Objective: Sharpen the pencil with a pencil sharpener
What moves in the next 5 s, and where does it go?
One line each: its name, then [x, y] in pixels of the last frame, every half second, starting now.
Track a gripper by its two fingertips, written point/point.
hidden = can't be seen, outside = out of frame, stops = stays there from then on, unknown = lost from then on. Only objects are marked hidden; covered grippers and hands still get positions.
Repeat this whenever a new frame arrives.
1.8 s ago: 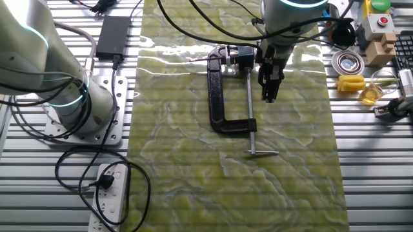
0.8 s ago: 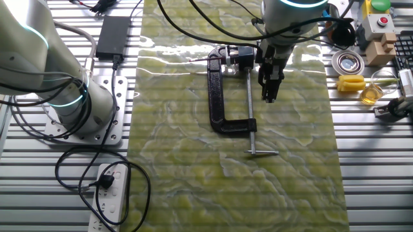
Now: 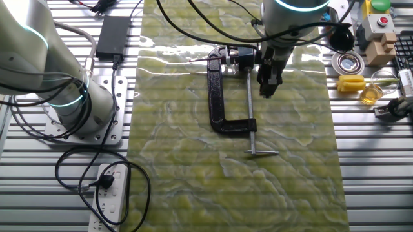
black robot gripper: [267, 97]/[272, 79] [270, 89]/[272, 84] [271, 88]/[272, 86] [271, 88]/[272, 86] [271, 87]/[272, 85] [271, 87]/[272, 85] [272, 88]/[273, 86] [273, 90]/[274, 88] [276, 89]/[277, 87] [288, 72]/[289, 70] [297, 47]/[299, 45]

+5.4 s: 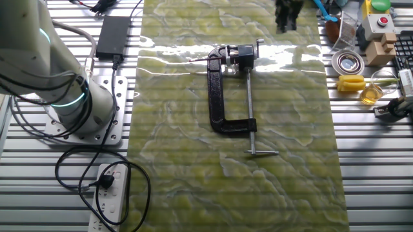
black robot gripper: [285, 32]/[287, 29] [276, 34]/[281, 28] [274, 40]/[281, 31] [268, 44]/[275, 35] [268, 44]/[274, 36] [267, 44]/[272, 37] [266, 44]/[270, 39] stops

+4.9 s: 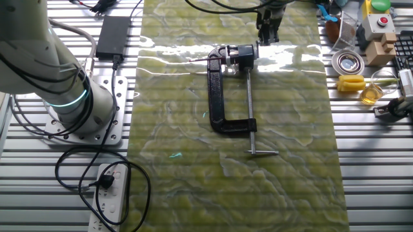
black robot gripper: [265, 45]/[268, 41] [265, 46]/[268, 41] [265, 48]/[268, 43] [265, 49]/[268, 44] [265, 50]/[268, 45] [265, 51]/[268, 46] [265, 53]/[268, 49] [266, 55]/[269, 51] [266, 58]/[270, 54] stops

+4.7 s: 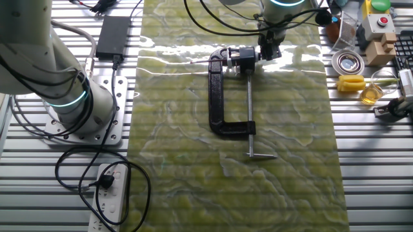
black robot gripper: [268, 60]/[271, 55] [268, 61]/[271, 57] [268, 63]/[271, 58] [268, 64]/[272, 59] [269, 64]/[272, 60] [270, 65]/[273, 61] [270, 67]/[274, 63] stops

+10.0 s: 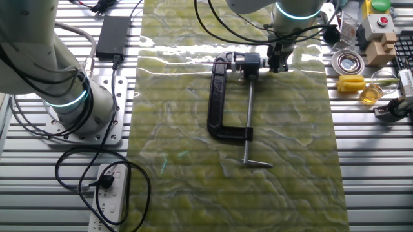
black robot gripper: [275, 73]/[278, 68] [276, 73]/[279, 69] [276, 75]/[279, 70] [276, 75]/[279, 71] [275, 75]/[278, 72] [275, 76]/[278, 72] [275, 77]/[279, 73] [276, 78]/[279, 74] stops

